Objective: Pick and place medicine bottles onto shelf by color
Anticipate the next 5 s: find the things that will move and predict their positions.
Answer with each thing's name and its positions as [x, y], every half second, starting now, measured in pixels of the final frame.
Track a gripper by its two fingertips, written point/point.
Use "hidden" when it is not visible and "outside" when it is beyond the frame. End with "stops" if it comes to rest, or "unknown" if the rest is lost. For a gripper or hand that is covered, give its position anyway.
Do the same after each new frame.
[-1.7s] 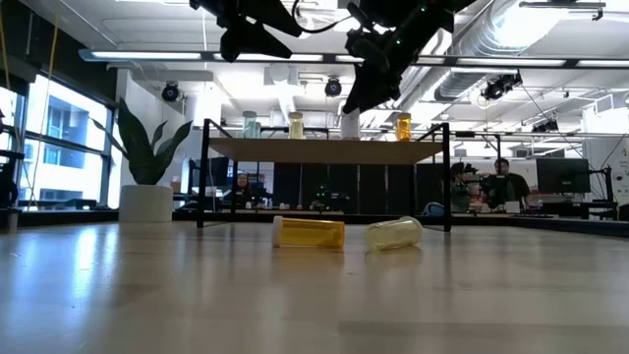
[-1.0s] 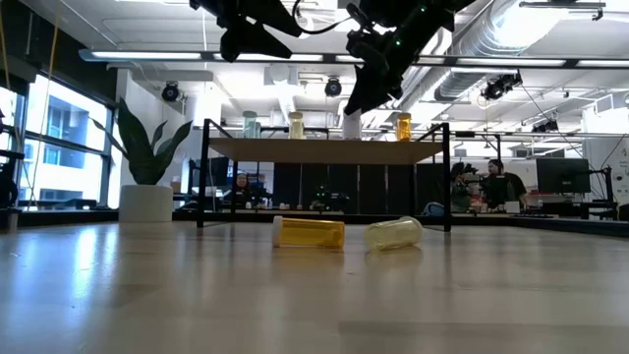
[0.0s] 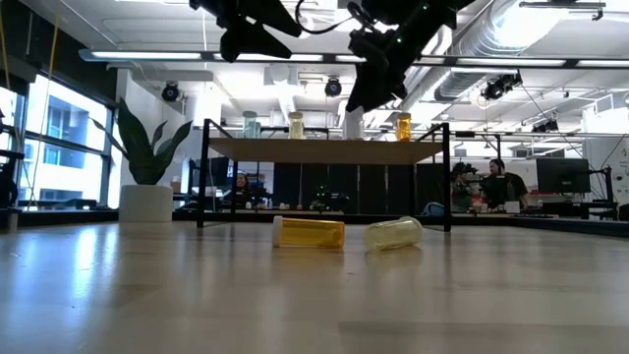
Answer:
robot's left gripper: [291, 55]/[300, 36] [273, 77]/[281, 62] [261, 76]/[268, 66] [254, 60]/[258, 50] [245, 69]/[247, 59] [258, 53]/[260, 31] [261, 54]/[257, 24] [291, 82]/[285, 56] [327, 136]/[326, 119] [319, 205]/[318, 202] [316, 210]/[311, 212]
robot's right gripper: [349, 112]/[356, 117] [347, 74]/[356, 83] [371, 53]/[384, 70] [419, 34]/[442, 53] outside/[578, 17] outside outside [536, 10]/[562, 27] [528, 12]/[554, 29] [516, 9]/[542, 27] [515, 9]/[541, 27]

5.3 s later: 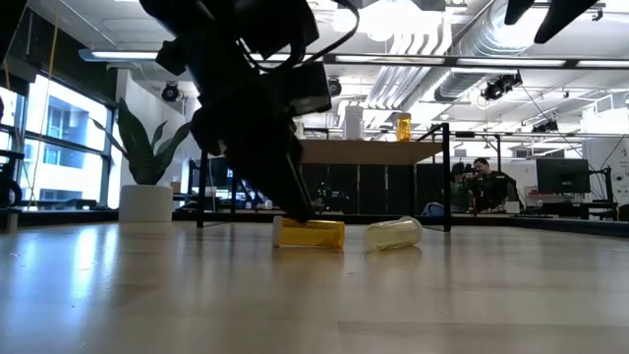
amber pill bottle with white cap: [309, 233] [305, 233] [304, 234] [293, 223] [281, 187] [284, 117] [285, 56] [292, 17] hidden hidden hidden
robot's left gripper: [311, 218]/[306, 219] [300, 240]/[293, 244] [297, 241]/[291, 245] [285, 236]/[277, 239] [276, 199]/[265, 202] [284, 129]/[275, 131] [284, 65]/[278, 70] [291, 26]/[287, 35] outside outside outside
robot's right gripper: [510, 28]/[536, 43] [513, 30]/[541, 46] [502, 20]/[531, 39] [493, 31]/[524, 48] [444, 29]/[474, 50] outside/[397, 20] outside outside outside outside outside

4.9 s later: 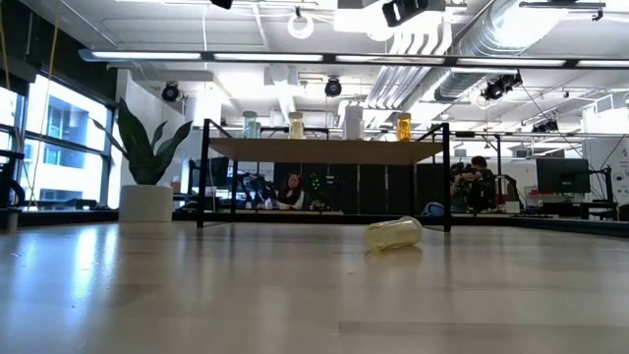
amber pill bottle with white cap: hidden hidden hidden hidden hidden hidden [325, 29] [326, 36] [336, 30] [351, 30] hidden
robot's left gripper: outside outside outside outside outside outside/[295, 7] [277, 1]/[288, 11] [297, 7]/outside [289, 1]/outside [291, 6]/outside outside
robot's right gripper: outside outside outside outside outside outside [324, 23]/[329, 36] [327, 42]/[331, 53] [340, 28]/[341, 38] [360, 36]/[360, 45] outside

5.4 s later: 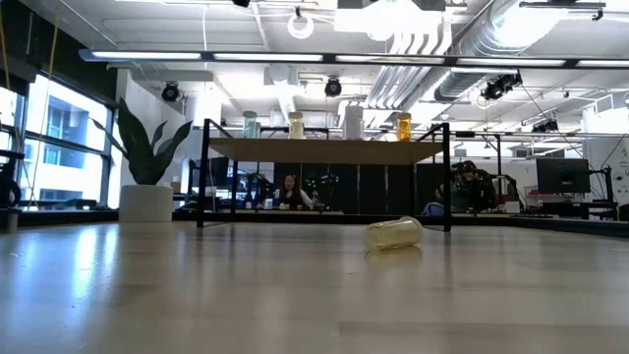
robot's left gripper: outside outside outside outside outside outside outside outside outside [357, 3]/outside [354, 11]/[359, 1]
robot's right gripper: outside outside outside outside outside outside outside outside outside outside outside/[351, 0]

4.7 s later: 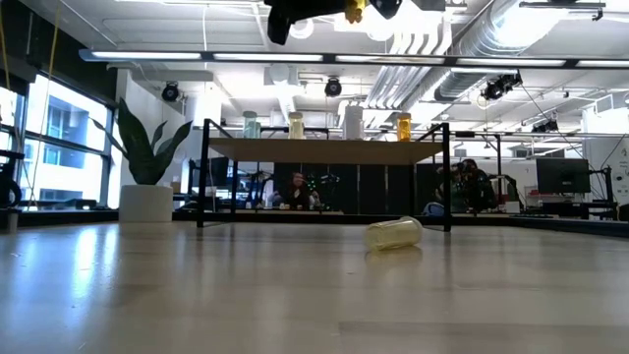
amber pill bottle with white cap: [354, 8] [351, 16] [351, 15] [362, 9] [373, 2] [402, 10] [434, 22] [432, 59] [417, 87] [409, 104] [409, 121]
robot's left gripper: [356, 4]/outside [354, 11]/[359, 1] [354, 11]/[359, 1] [353, 13]/[359, 1] [346, 15]/outside outside outside outside outside outside outside
robot's right gripper: outside outside outside outside outside outside outside [429, 49]/[432, 55] [408, 68]/[411, 71] [405, 97]/[410, 100] [403, 109]/[409, 111]

